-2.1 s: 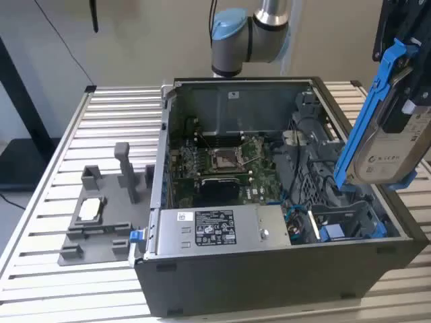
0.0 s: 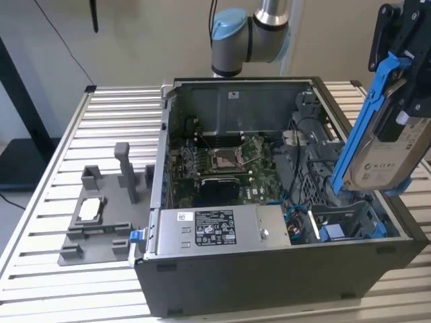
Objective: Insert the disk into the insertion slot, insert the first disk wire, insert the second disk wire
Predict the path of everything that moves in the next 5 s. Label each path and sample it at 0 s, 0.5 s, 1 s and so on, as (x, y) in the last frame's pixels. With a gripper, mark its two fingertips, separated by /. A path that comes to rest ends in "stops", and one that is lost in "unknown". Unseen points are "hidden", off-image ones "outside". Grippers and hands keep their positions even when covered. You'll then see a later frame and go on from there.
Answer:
hard disk in blue caddy: (393, 132) (390, 135) (388, 138) (386, 141) (384, 144) (381, 149) (377, 156) (373, 162) (370, 167) (367, 171) (364, 175)
black two-finger gripper: (387, 139)/(382, 131) (385, 143)/(380, 134) (383, 146)/(378, 137) (381, 149)/(376, 140) (379, 153)/(374, 143) (376, 157)/(371, 148) (373, 163)/(368, 153) (370, 168)/(365, 158) (367, 172)/(363, 163) (364, 176)/(360, 166) (361, 179)/(357, 170)

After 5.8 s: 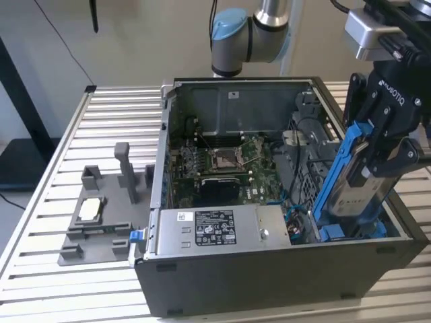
hard disk in blue caddy: (360, 181) (356, 186) (354, 192) (352, 194) (349, 200) (344, 214) (336, 233) stops
black two-finger gripper: (356, 185)/(352, 176) (353, 190)/(349, 180) (351, 195)/(347, 186) (349, 198)/(345, 189) (349, 201)/(343, 188) (350, 202)/(341, 183) (352, 203)/(339, 181) (354, 195)/(340, 173) (355, 187)/(341, 165) (357, 181)/(343, 159) (355, 176)/(341, 154)

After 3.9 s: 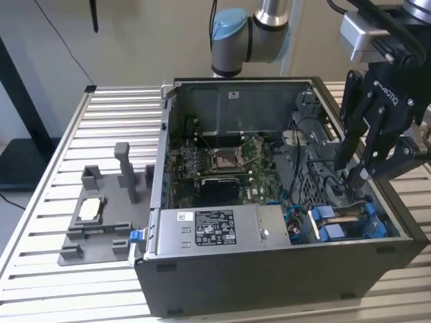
black two-finger gripper: (354, 188)/(340, 166) (357, 182)/(343, 160) (356, 177)/(342, 155) (352, 172)/(339, 151) (351, 173)/(338, 151) (349, 173)/(337, 152) (347, 173)/(336, 152) (346, 173)/(335, 153) (348, 173)/(336, 152) (348, 173)/(336, 152) (346, 172)/(338, 156)

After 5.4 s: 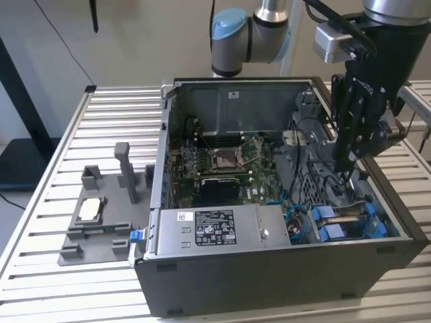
black disk wire: (322, 162) (322, 162) (322, 162) (322, 162) (322, 163) (323, 163) (325, 165) (327, 166) (329, 168) (331, 169) (332, 171)
black two-finger gripper: (344, 170)/(339, 161) (343, 170)/(340, 163) (342, 170)/(340, 164) (343, 170)/(341, 166) (343, 171)/(341, 166) (344, 173)/(342, 169) (345, 178)/(343, 173) (348, 181)/(346, 176) (351, 185)/(349, 180) (354, 190)/(352, 185) (356, 194)/(354, 189)

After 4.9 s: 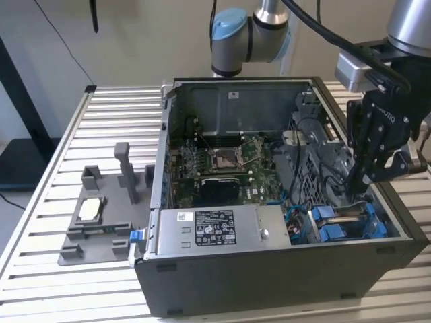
black two-finger gripper: (356, 193)/(354, 188) (356, 196)/(354, 192) (357, 199)/(355, 195) (358, 202)/(356, 197) (358, 204)/(356, 199) (359, 206)/(357, 201) stops

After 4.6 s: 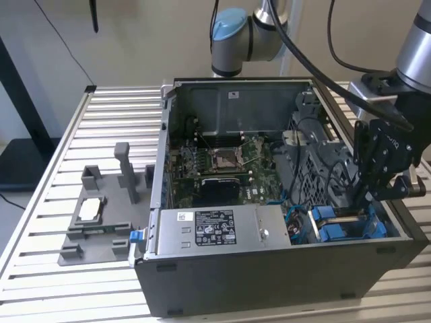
black two-finger gripper: (360, 209)/(358, 205) (360, 209)/(358, 205) (359, 210)/(357, 205) (358, 211)/(356, 206) (358, 211)/(356, 207) (357, 212)/(355, 208) (360, 208)/(357, 201) (366, 201)/(361, 191) (374, 190)/(367, 180) (377, 185)/(370, 175) (378, 183)/(371, 172)

